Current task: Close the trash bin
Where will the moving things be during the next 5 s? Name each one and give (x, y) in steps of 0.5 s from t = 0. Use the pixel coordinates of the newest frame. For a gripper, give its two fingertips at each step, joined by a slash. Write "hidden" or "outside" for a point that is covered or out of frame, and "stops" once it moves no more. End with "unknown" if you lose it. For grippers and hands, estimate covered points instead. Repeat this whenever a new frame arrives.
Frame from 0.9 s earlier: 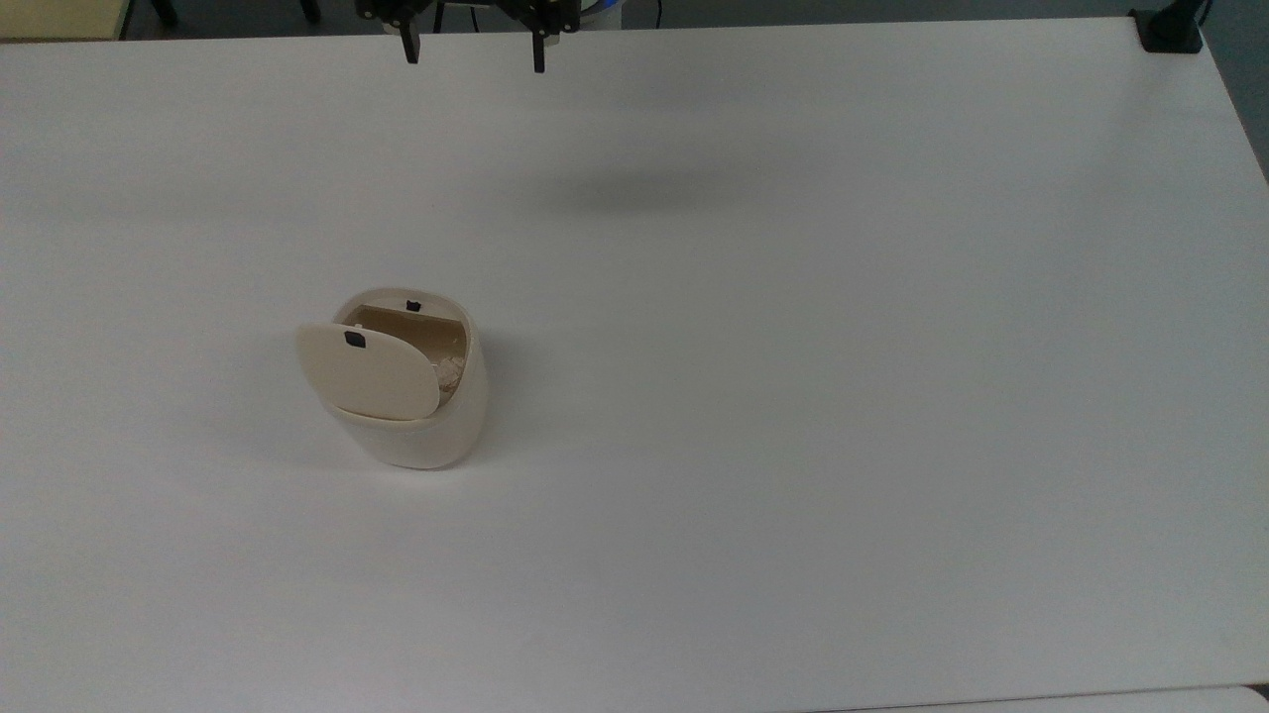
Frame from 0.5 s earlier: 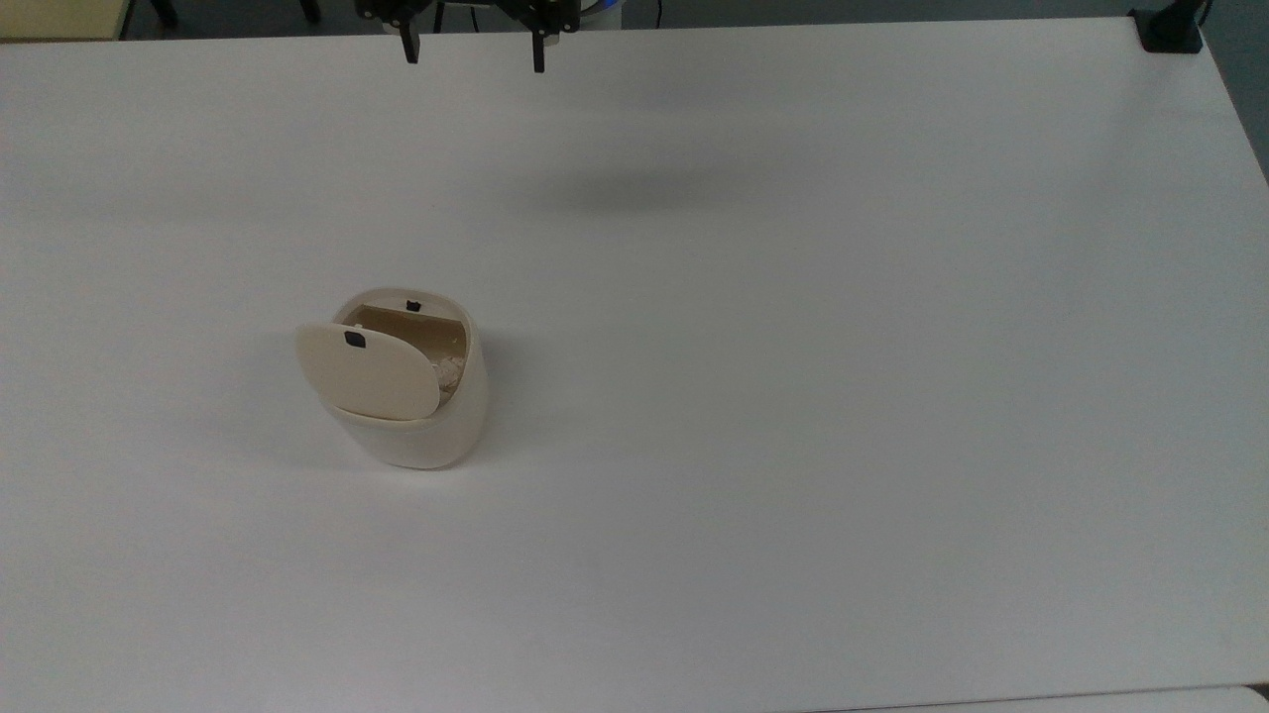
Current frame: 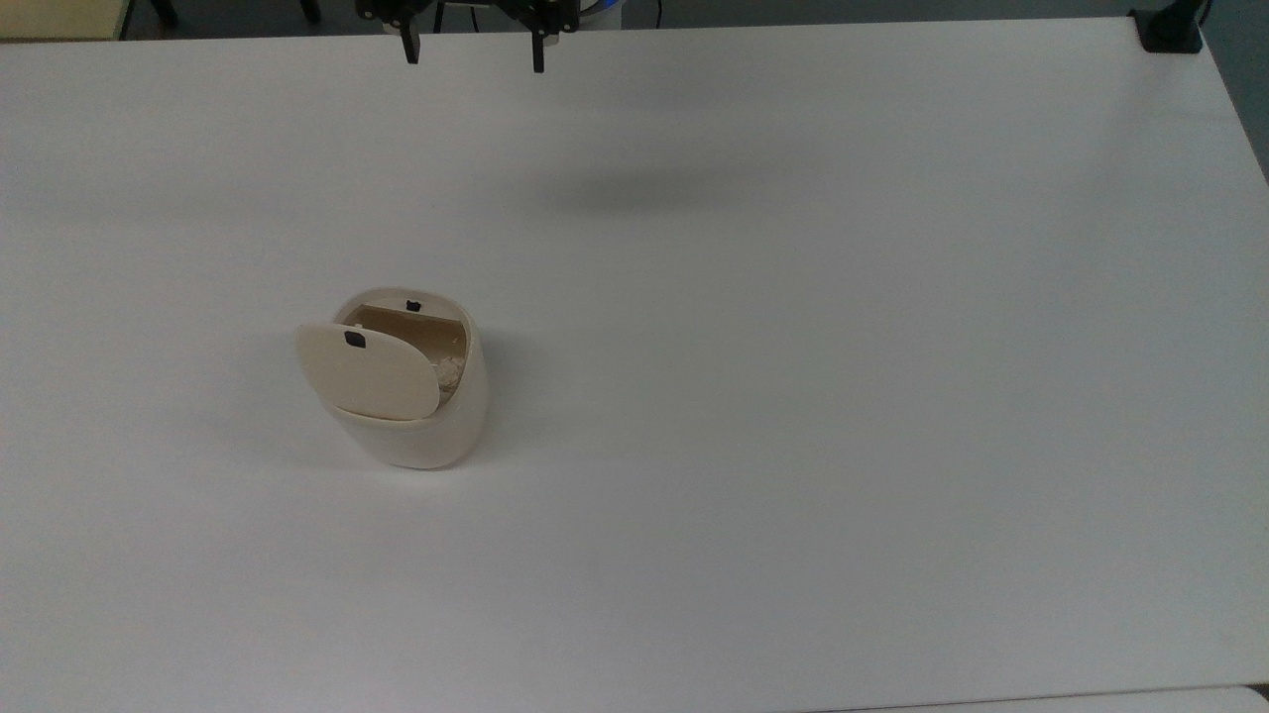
cream trash bin lid: (371, 370) (371, 370) (371, 370) (371, 370) (371, 370) (371, 370) (381, 359) (391, 355) stops
gripper: (421, 58)/(536, 66) (474, 76)/(487, 76) (427, 108)/(428, 108) (358, 224)/(359, 224) (289, 308)/(290, 308) (303, 364)/(304, 364) (345, 336)/(346, 336) (381, 312)/(382, 313) (391, 318)/(392, 318) (392, 319)/(393, 319) (455, 269)/(460, 269)

